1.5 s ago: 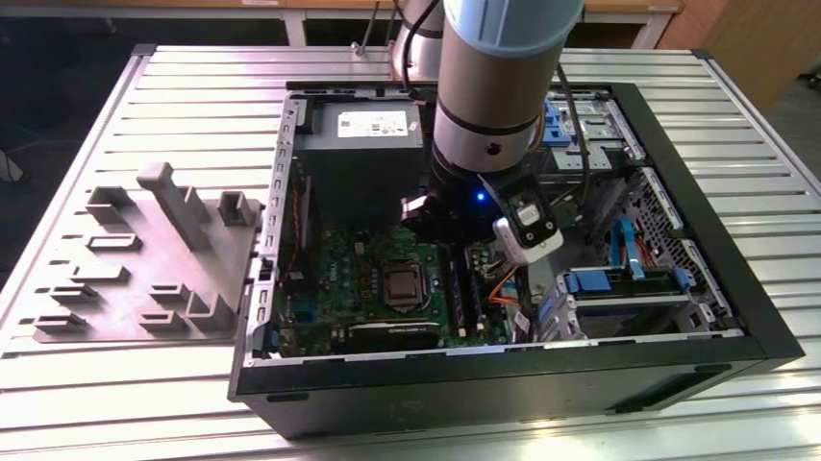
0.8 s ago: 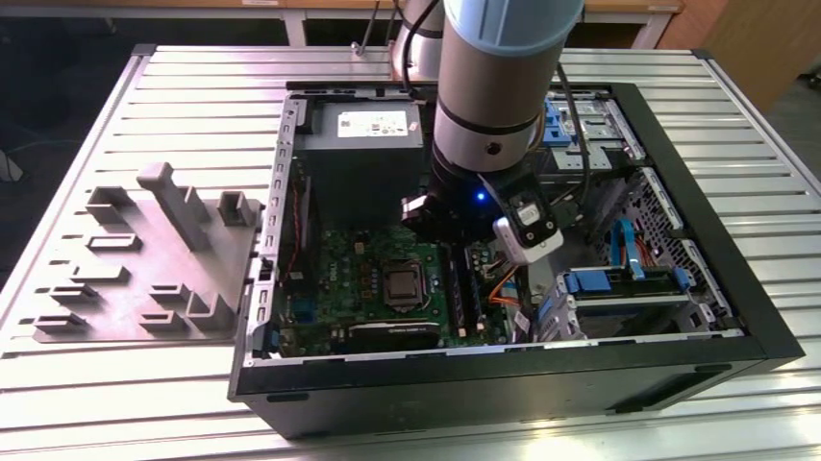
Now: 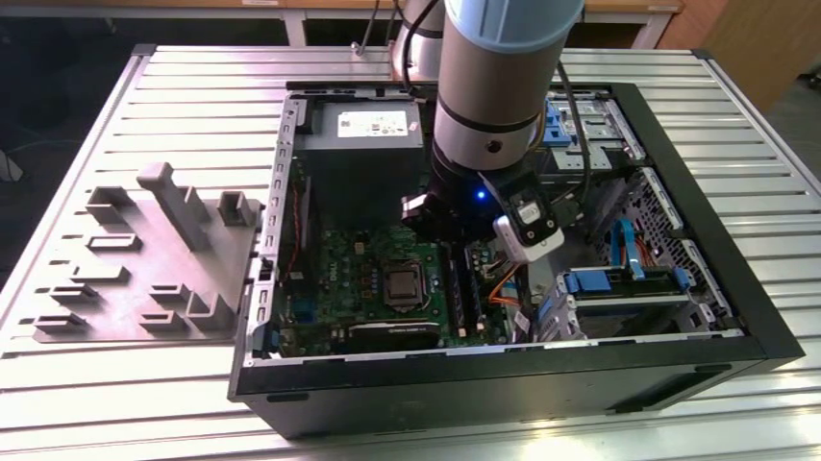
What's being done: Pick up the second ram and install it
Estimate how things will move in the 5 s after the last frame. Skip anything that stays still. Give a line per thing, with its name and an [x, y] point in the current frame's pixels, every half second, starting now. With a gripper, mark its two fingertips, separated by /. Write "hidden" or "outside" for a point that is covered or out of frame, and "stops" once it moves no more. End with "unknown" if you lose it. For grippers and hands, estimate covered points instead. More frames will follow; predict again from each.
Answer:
gripper: [459, 262]/[459, 262] [459, 261]/[459, 261] [458, 257]/[458, 257] [457, 250]/[457, 250] stops

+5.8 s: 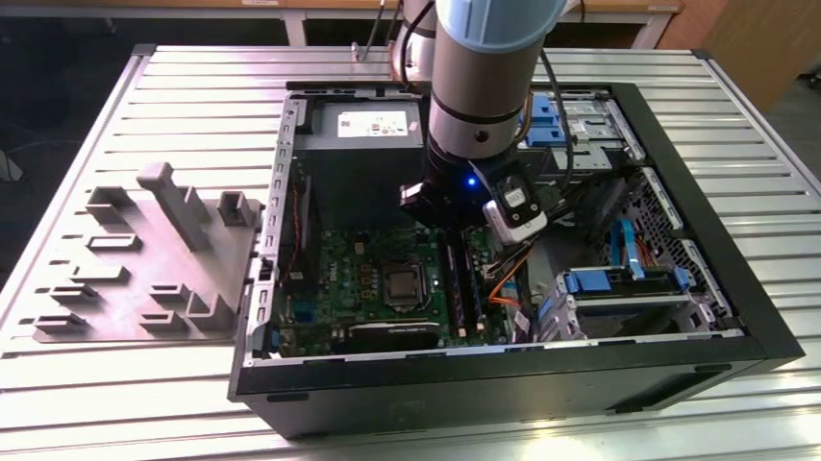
gripper: [454, 248]/[454, 248] [454, 248]/[454, 248] [454, 249]/[454, 249] [454, 245]/[454, 245] [456, 240]/[455, 240] [456, 244]/[456, 244] [458, 254]/[458, 254] [460, 265]/[460, 265] [462, 278]/[462, 278] [465, 290]/[464, 290] [466, 298]/[466, 298]

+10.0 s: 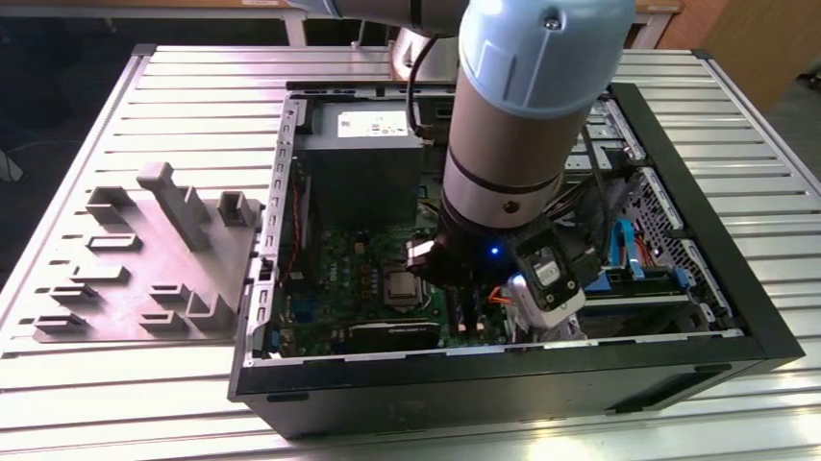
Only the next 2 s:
gripper: [467, 303]/[467, 303] [466, 295]/[465, 295] [463, 282]/[463, 282] stops

